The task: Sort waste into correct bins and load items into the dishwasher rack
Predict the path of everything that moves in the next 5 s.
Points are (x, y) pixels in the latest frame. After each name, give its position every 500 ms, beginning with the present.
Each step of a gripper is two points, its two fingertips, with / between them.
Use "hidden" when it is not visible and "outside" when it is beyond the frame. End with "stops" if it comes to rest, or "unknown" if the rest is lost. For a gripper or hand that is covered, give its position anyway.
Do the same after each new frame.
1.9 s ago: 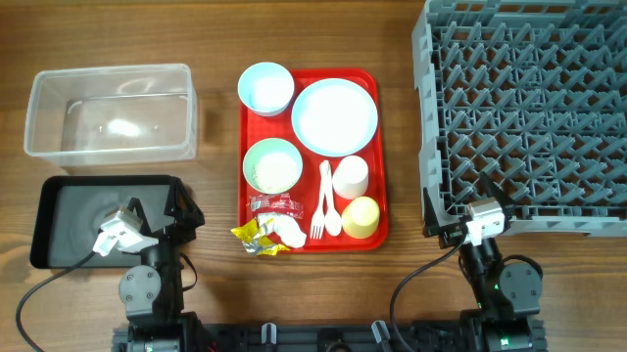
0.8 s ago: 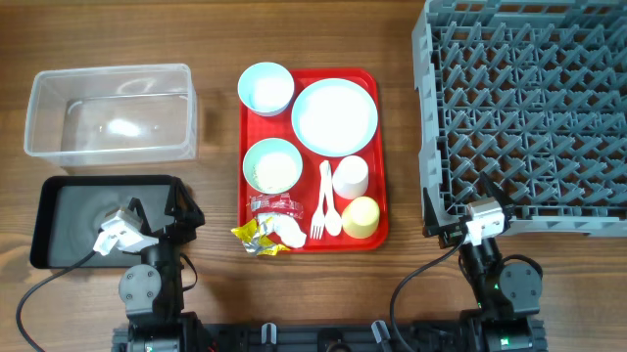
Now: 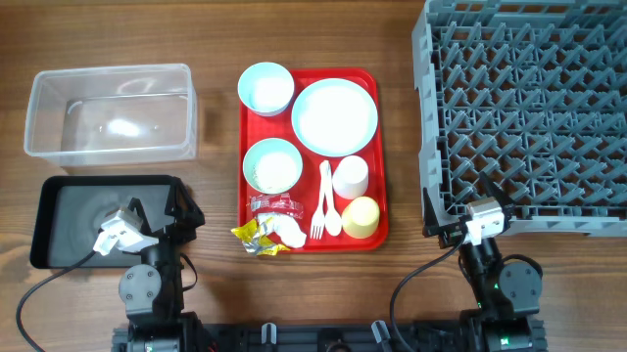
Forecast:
robot's left gripper: (137, 198)/(175, 179) (137, 196)/(175, 178) (153, 192)/(193, 180) (140, 175)/(189, 158) (155, 161)/(203, 142) (163, 167)/(210, 148) (163, 162)/(209, 143) (235, 178)/(281, 182) (254, 228)/(288, 230) (255, 236)/(276, 233) (264, 232)/(264, 232)
robot's right gripper: (425, 189)/(479, 174) (414, 197)/(466, 173) (409, 199)/(462, 170) (418, 168)/(474, 130) (390, 97)/(425, 79) (335, 125)/(372, 126) (355, 168)/(404, 168) (357, 160)/(406, 160) (361, 150)/(411, 151) (360, 144)/(410, 146) (360, 143)/(410, 144)

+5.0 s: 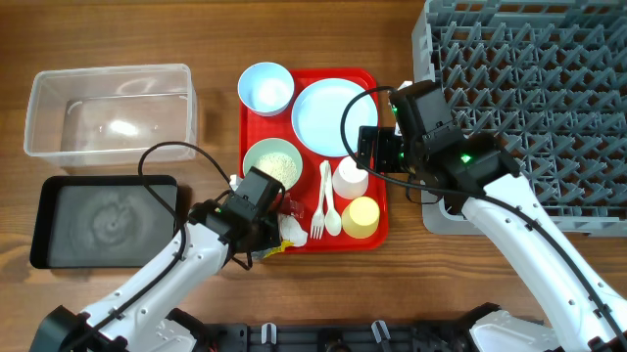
yellow foil wrapper: (262, 242) hidden (152, 93) (146, 123) (141, 121) stops
crumpled white napkin: (283, 229) (283, 229) (283, 229) (283, 229) (283, 229) (283, 229) (283, 229) (285, 232) (291, 218) (225, 153) (150, 132)
robot's left gripper: (264, 232)/(264, 232) (238, 162)/(238, 162) (131, 88)/(131, 88) (122, 109)/(163, 82) (232, 176)/(277, 174) (260, 212)/(300, 212) (259, 214)/(296, 212) (277, 213)/(277, 213) (282, 200)/(282, 200) (220, 136)/(220, 136) (89, 101)/(102, 88)

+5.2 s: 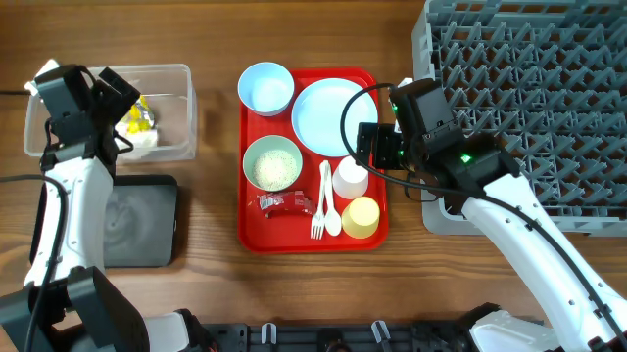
red wrapper: (285, 203) (285, 203) (285, 203) (285, 203) (290, 211) (284, 230) (285, 235) (287, 237) (294, 236) hidden hidden
robot's left gripper: (84, 115)/(118, 80) (181, 148)/(218, 132) (267, 200)/(305, 199) (268, 204)/(304, 201) (273, 199)/(299, 197) (267, 215)/(292, 213) (263, 222)/(297, 222) (271, 226)/(309, 226) (273, 239)/(302, 238) (284, 239)/(288, 239) (284, 237)/(284, 237)

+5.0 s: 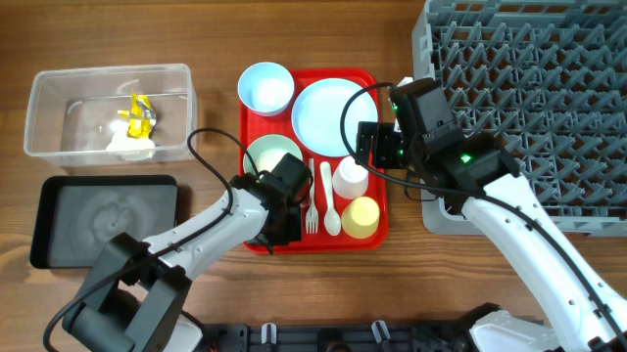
red wrapper: hidden hidden (275, 218) (278, 225) (276, 229) (282, 190) (196, 125) (173, 118) (170, 119) stops
robot's left gripper: (284, 237)/(284, 237) (264, 203)/(292, 207) (263, 205)/(286, 209) (283, 215)/(288, 216) (285, 222)/(285, 222) (298, 177)/(298, 177) (213, 119)/(213, 119) (120, 105)/(155, 79) (168, 132)/(209, 112) (271, 166)/(311, 177) (287, 177)/(308, 188)

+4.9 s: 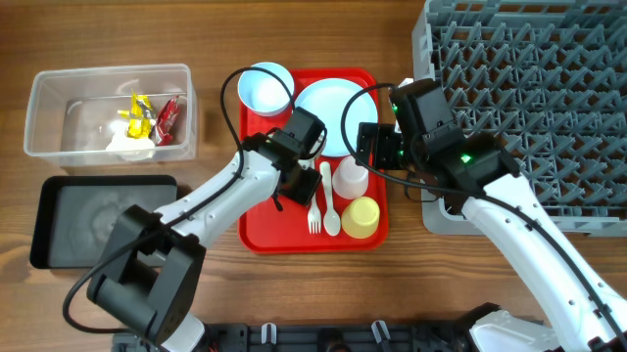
green bowl: hidden hidden hidden hidden hidden hidden (174, 194) (159, 194) (152, 191) (137, 191) (134, 191)
white rice: hidden hidden hidden hidden hidden hidden hidden (152, 203) (148, 200) (135, 213) (135, 233)
robot's left gripper: (286, 177)/(310, 190) (297, 178)/(300, 179) (296, 177)/(300, 179) (296, 181)/(297, 181) (291, 173)/(291, 173) (241, 174)/(241, 174) (187, 183)/(187, 183) (168, 177)/(168, 177) (164, 178)/(164, 178) (140, 185)/(140, 185) (138, 184)/(138, 184)

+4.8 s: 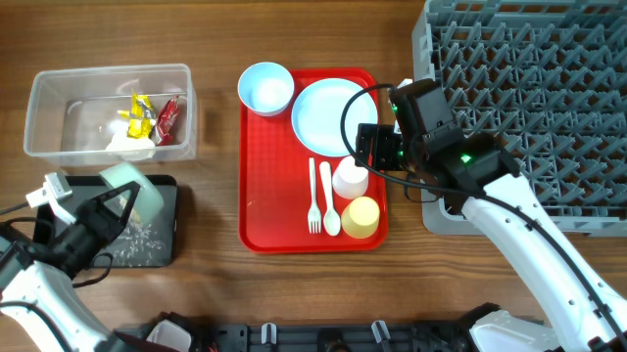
green bowl: (133, 192) (136, 190) (135, 187) (137, 184) (138, 185) (138, 185) (138, 185) (137, 185) (135, 183) (170, 157) (220, 137)
robot's left gripper: (136, 184)/(136, 184) (138, 184)/(138, 184) (138, 183)/(138, 182) (135, 179)/(135, 179) (135, 179)/(135, 179) (136, 179)/(136, 179) (139, 182)/(139, 182) (138, 181)/(138, 181) (138, 181)/(138, 181) (154, 148)/(154, 148) (258, 142)/(258, 142)

